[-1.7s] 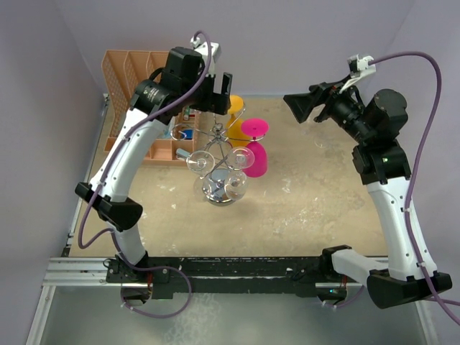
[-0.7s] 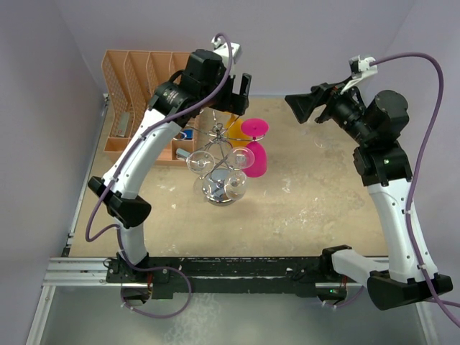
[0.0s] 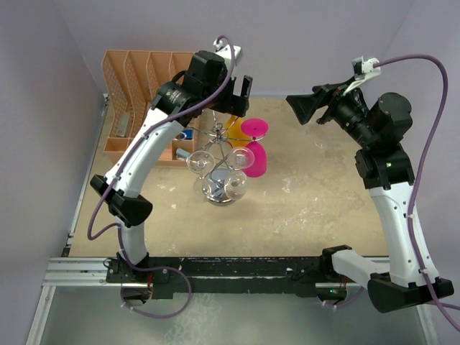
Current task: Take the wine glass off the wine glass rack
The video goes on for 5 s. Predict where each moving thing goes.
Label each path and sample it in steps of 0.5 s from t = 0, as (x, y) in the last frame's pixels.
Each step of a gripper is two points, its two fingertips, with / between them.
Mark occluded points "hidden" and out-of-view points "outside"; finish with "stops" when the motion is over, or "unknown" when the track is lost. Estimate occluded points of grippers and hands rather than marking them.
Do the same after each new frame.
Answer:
yellow wine glass: (236, 125) (237, 125) (238, 125) (237, 123) (239, 122) (242, 120) (241, 120) (239, 123) (227, 114) (234, 91) (247, 61)
robot's left gripper: (220, 98)/(248, 106) (222, 100)/(246, 106) (224, 100)/(244, 105) (221, 97)/(242, 102) (225, 97)/(246, 102) (228, 95)/(248, 102) (232, 94)/(251, 102) (231, 100)/(250, 110) (212, 95)/(233, 104) (215, 69)/(238, 75) (207, 47)/(230, 43)
robot's right gripper: (290, 96)/(314, 87) (290, 96)/(314, 87) (290, 96)/(314, 87) (290, 95)/(314, 87) (292, 95)/(317, 86) (293, 95)/(318, 86) (293, 94)/(318, 85) (293, 94)/(318, 85) (293, 94)/(318, 85) (292, 93)/(317, 85) (286, 91)/(304, 81)

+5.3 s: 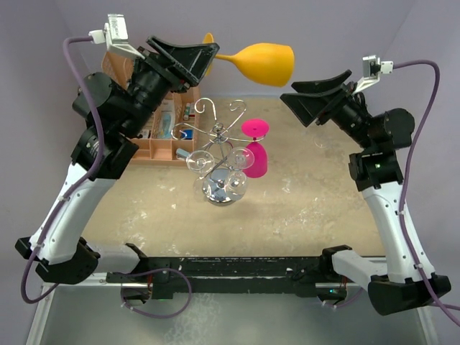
yellow wine glass: (256, 62) (282, 85) (292, 103) (334, 92) (349, 126) (355, 143) (359, 147) (355, 144) (351, 144) stops
robot's left gripper: (202, 50)/(215, 45) (230, 71)/(238, 64) (239, 82)/(244, 76) (187, 81)/(197, 79) (150, 93)/(177, 96) (140, 105)/(173, 112) (129, 114)/(164, 114) (128, 120)/(163, 119) (143, 121)/(177, 121) (155, 119)/(183, 114) (171, 106)/(192, 110)
robot's right gripper: (284, 93)/(294, 83) (291, 105)/(293, 94) (298, 108)/(298, 108) (328, 94)/(329, 94) (336, 123)/(336, 123) (341, 142)/(341, 142) (348, 147)/(349, 148) (344, 143)/(347, 145) (339, 131)/(357, 138) (332, 103)/(355, 106) (307, 110)/(329, 105)

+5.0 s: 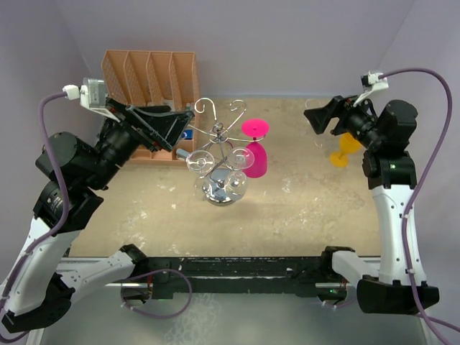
pink wine glass: (254, 149) (254, 149) (254, 149) (254, 149) (255, 149) (257, 149) (256, 149) (259, 144) (259, 137) (259, 140) (257, 141)
robot's left gripper: (171, 105)/(193, 111) (184, 97)/(211, 106) (197, 86)/(226, 91) (211, 99)/(237, 103) (213, 102)/(238, 106) (208, 103)/(234, 107) (207, 103)/(234, 108) (208, 103)/(234, 108) (208, 105)/(234, 109) stops
robot's right gripper: (306, 111)/(329, 105) (294, 127)/(314, 119) (289, 120)/(305, 113) (276, 116)/(283, 117) (263, 120)/(268, 121) (262, 121)/(269, 123) (258, 126)/(261, 127) (259, 125)/(261, 126) (263, 123)/(264, 124) (268, 129)/(269, 129) (265, 131)/(265, 131)

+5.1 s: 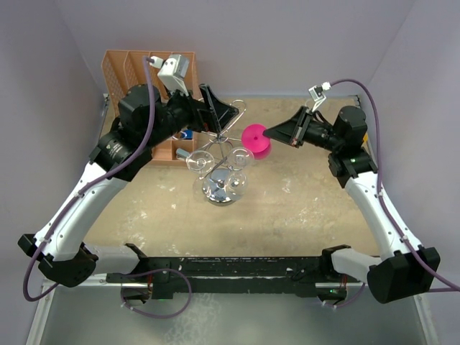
pink wine glass: (257, 142) (245, 139) (244, 128) (250, 118) (265, 107) (272, 104) (268, 106) (256, 97) (254, 89) (251, 80) (257, 87)
robot's left gripper: (212, 106)/(237, 109) (212, 107)/(237, 110) (210, 108)/(234, 112) (222, 107)/(244, 110) (253, 101)/(261, 99) (269, 103)/(269, 102) (262, 116)/(263, 116) (252, 115)/(252, 115) (246, 118)/(246, 118) (236, 103)/(236, 103) (226, 100)/(226, 101)
robot's right gripper: (264, 132)/(265, 132) (254, 128)/(254, 128) (254, 116)/(254, 116) (262, 106)/(262, 106) (278, 100)/(279, 100) (285, 97)/(285, 97) (290, 110)/(303, 100) (287, 111)/(303, 103) (273, 125)/(283, 110) (278, 128)/(279, 111) (290, 106)/(289, 92)

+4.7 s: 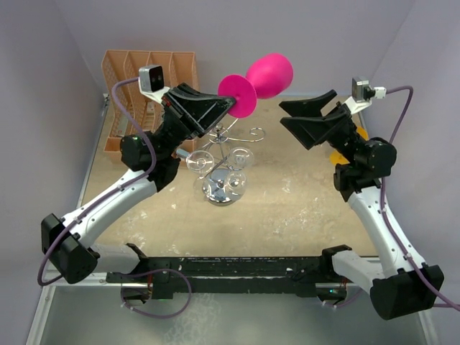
pink wine glass: (259, 83) (256, 92) (262, 100) (271, 105) (285, 111) (316, 86) (331, 110) (324, 134) (326, 143) stops
robot's left gripper: (234, 98)/(234, 98) (219, 103)/(219, 103) (220, 104)/(220, 104) (228, 101)/(228, 101) (242, 98)/(230, 98) (215, 102)/(221, 104) (146, 110)/(174, 103) (133, 114)/(164, 110) (138, 116)/(169, 115) (139, 120)/(169, 120) (141, 122)/(171, 121)
robot's right gripper: (283, 117)/(282, 102) (291, 102)/(291, 86) (302, 115)/(296, 100) (303, 120)/(300, 114) (311, 127)/(311, 127) (330, 103)/(330, 102) (341, 107)/(341, 107) (315, 130)/(315, 130) (324, 132)/(324, 132) (320, 135)/(321, 135) (315, 132)/(324, 133)

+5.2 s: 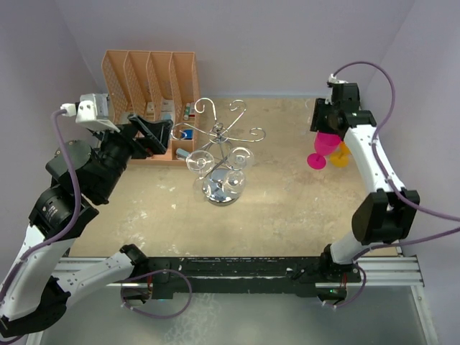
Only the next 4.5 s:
clear wine glass: (236, 172) (237, 174) (236, 173) (237, 174) (236, 173) (235, 164) (236, 162) (234, 165) (232, 169) (230, 171)
robot's left gripper: (142, 122)/(172, 120) (161, 124)/(189, 122) (168, 125)/(195, 123) (172, 125)/(198, 124) (173, 125)/(199, 124) (174, 123)/(200, 122) (177, 124)/(203, 124) (180, 124)/(205, 124) stops
robot's right gripper: (312, 127)/(325, 128) (283, 137)/(294, 132) (263, 153)/(266, 148) (245, 157)/(247, 156) (242, 155)/(243, 155) (242, 151)/(243, 151) (242, 151)/(242, 151) (241, 155)/(241, 155) (238, 161)/(238, 161) (238, 160)/(238, 160)

